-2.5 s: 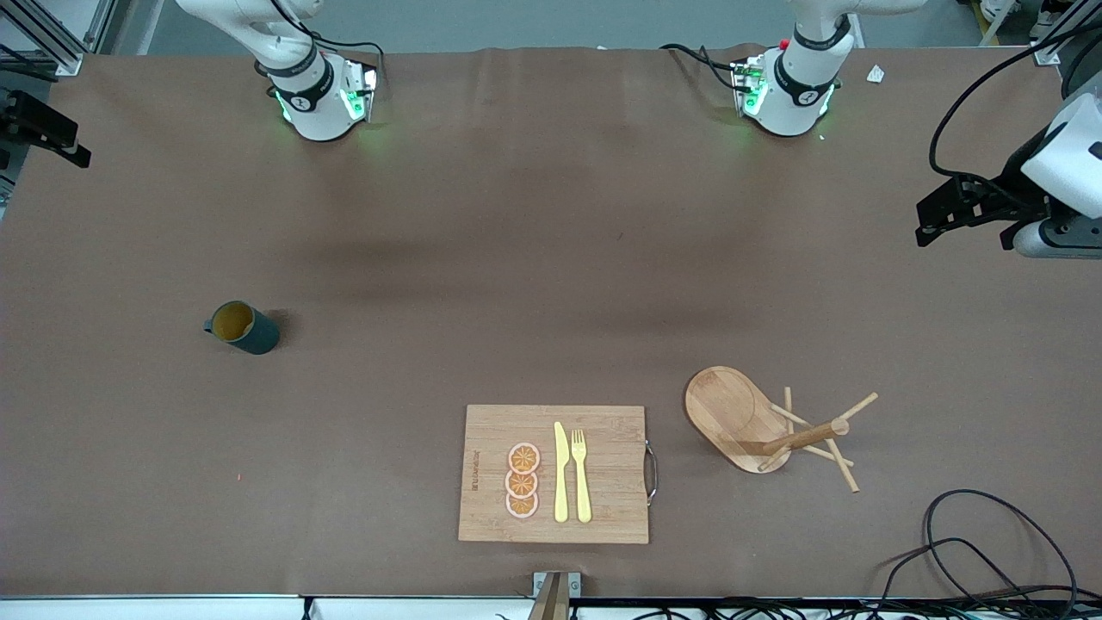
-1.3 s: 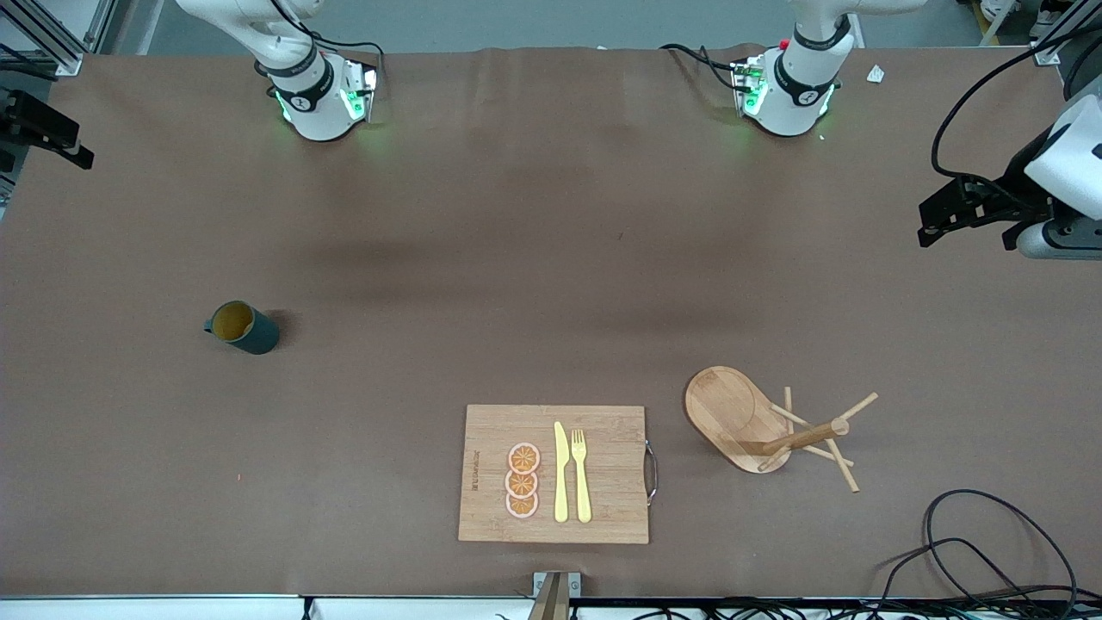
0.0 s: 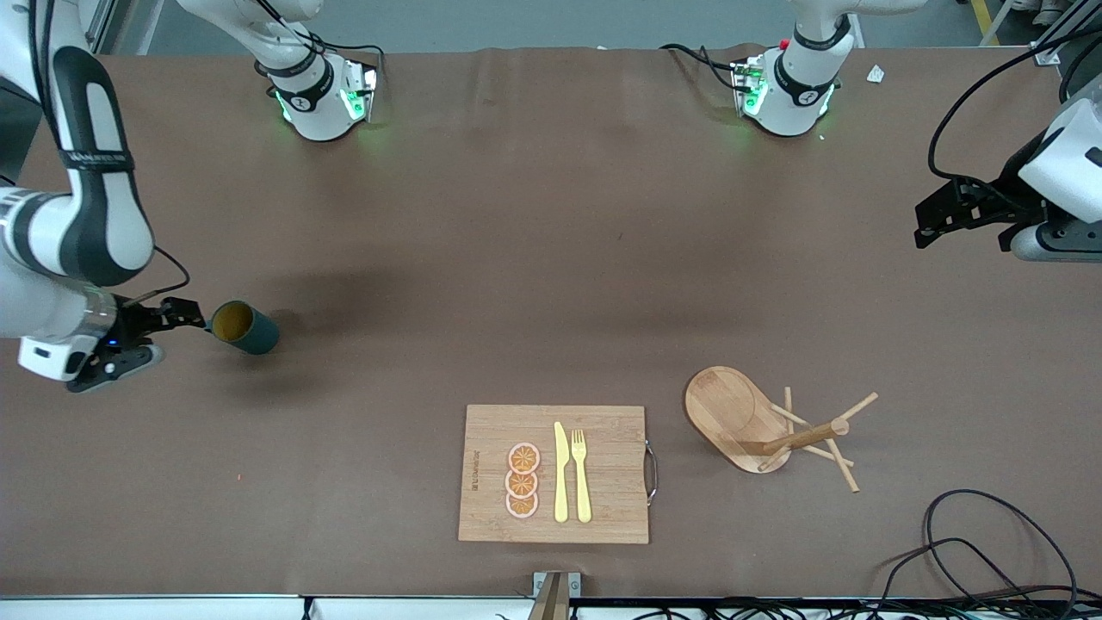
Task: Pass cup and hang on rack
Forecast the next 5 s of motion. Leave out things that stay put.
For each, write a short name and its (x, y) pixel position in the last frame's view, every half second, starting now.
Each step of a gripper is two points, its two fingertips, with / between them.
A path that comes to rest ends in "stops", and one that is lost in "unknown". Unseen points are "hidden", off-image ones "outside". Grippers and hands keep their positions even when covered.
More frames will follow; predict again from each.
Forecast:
dark teal mug: (243, 327) (244, 327) (250, 327) (333, 313) (429, 298) (493, 302) (554, 307) stops
robot's left gripper: (921, 242)/(998, 244) (920, 242)/(997, 244) (920, 242)/(997, 244) (919, 242)/(996, 244) (918, 242)/(995, 244) (918, 242)/(995, 244) (919, 242)/(996, 245) (919, 242)/(996, 245) (919, 242)/(996, 245) (911, 241)/(988, 245) (795, 232)/(864, 220)
robot's right gripper: (151, 343)/(199, 322) (194, 345)/(228, 324) (222, 337)/(224, 336) (267, 326)/(269, 325) (406, 296)/(408, 295) (496, 293)/(498, 293) (533, 303)/(535, 304) (535, 301)/(544, 304) (519, 290)/(563, 297) (398, 299)/(452, 301) (212, 306)/(272, 302)

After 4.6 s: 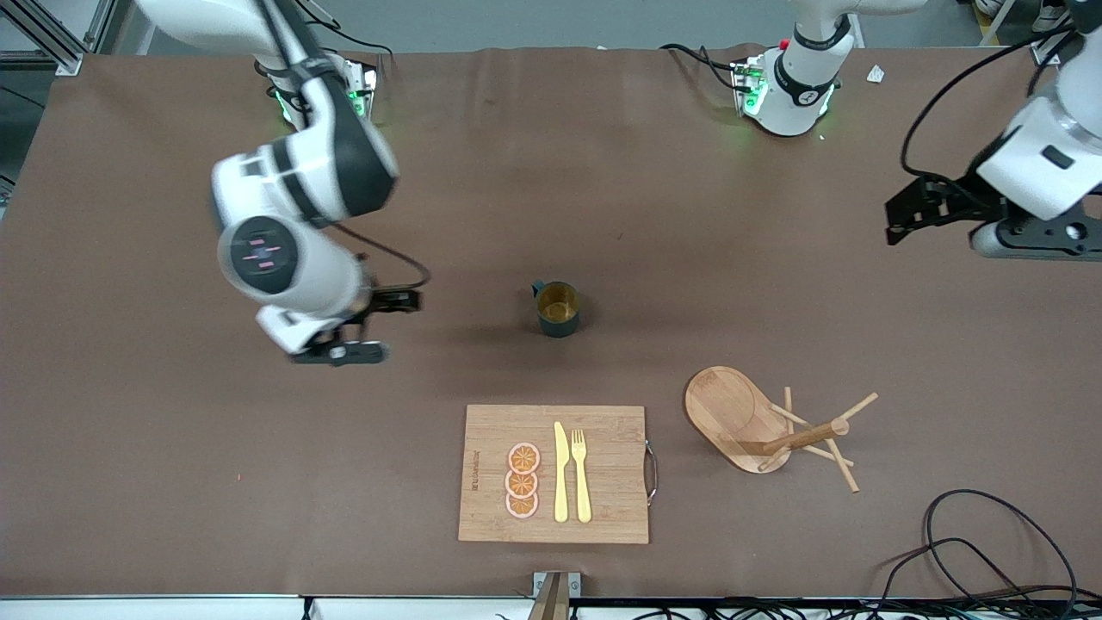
robot's left gripper: (896, 239)/(973, 243) (767, 234)/(834, 216) (625, 245)/(680, 215) (538, 268)/(581, 239) (515, 283)/(552, 256) (520, 299)/(554, 273) (527, 309)/(558, 285) (534, 309)/(556, 293) (541, 306)/(549, 300) (533, 304)/(541, 298) (529, 299)/(538, 292)
robot's right gripper: (354, 306)/(409, 306) (178, 299)/(238, 297) (56, 288)/(124, 289) (36, 285)/(106, 287) (51, 270)/(120, 270) (53, 263)/(120, 264) (27, 217)/(99, 220) (10, 183)/(84, 186) (20, 184)/(92, 186) stops

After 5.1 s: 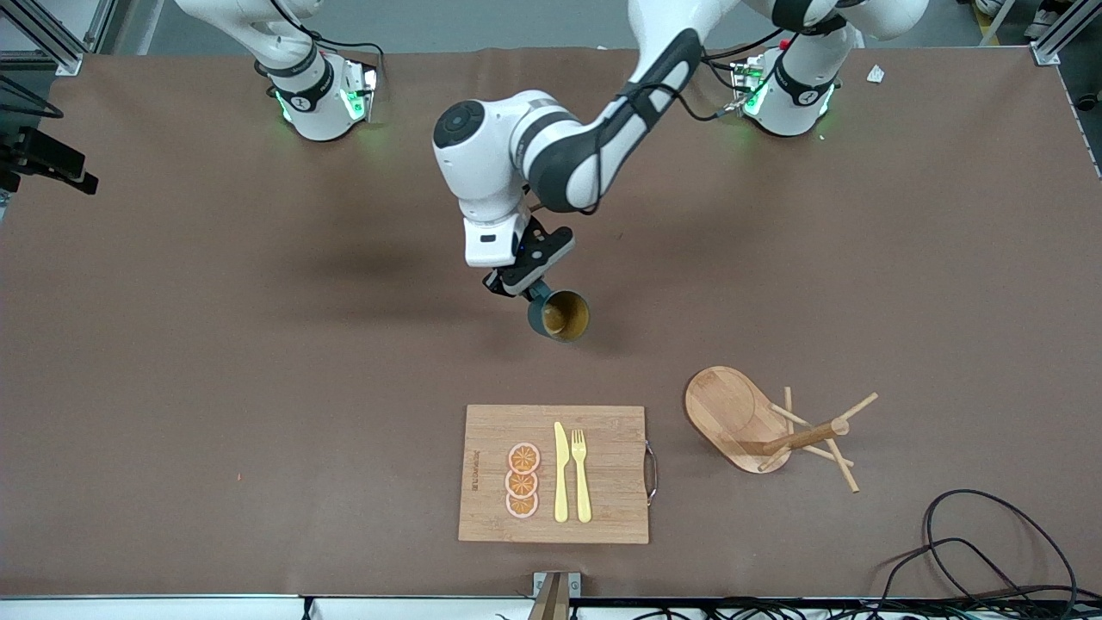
dark teal mug: (558, 313) (574, 327) (597, 347) (653, 359) (699, 363) (737, 368) (760, 377) (772, 387) (777, 401) (772, 413) (771, 412)
robot's left gripper: (529, 297)/(537, 290) (537, 299)/(545, 291) (562, 318)/(570, 309) (632, 333)/(638, 322) (701, 330)/(705, 319) (733, 337)/(736, 327) (760, 345)/(762, 336) (779, 357)/(781, 348) (785, 364)/(786, 356) (794, 377)/(795, 350) (831, 368)/(835, 330)

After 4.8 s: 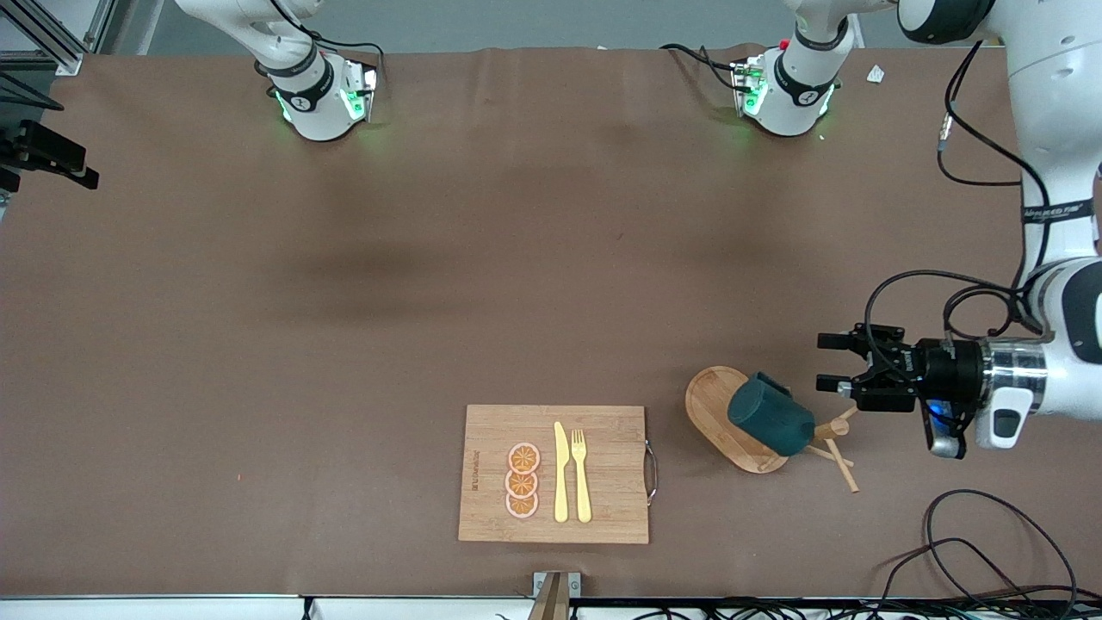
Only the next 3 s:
robot's left gripper: (817, 380)/(818, 342) (848, 343)/(865, 310) (875, 296)/(925, 279) (897, 265)/(964, 254) (879, 229)/(954, 222) (880, 213)/(956, 208) (901, 193)/(978, 191)

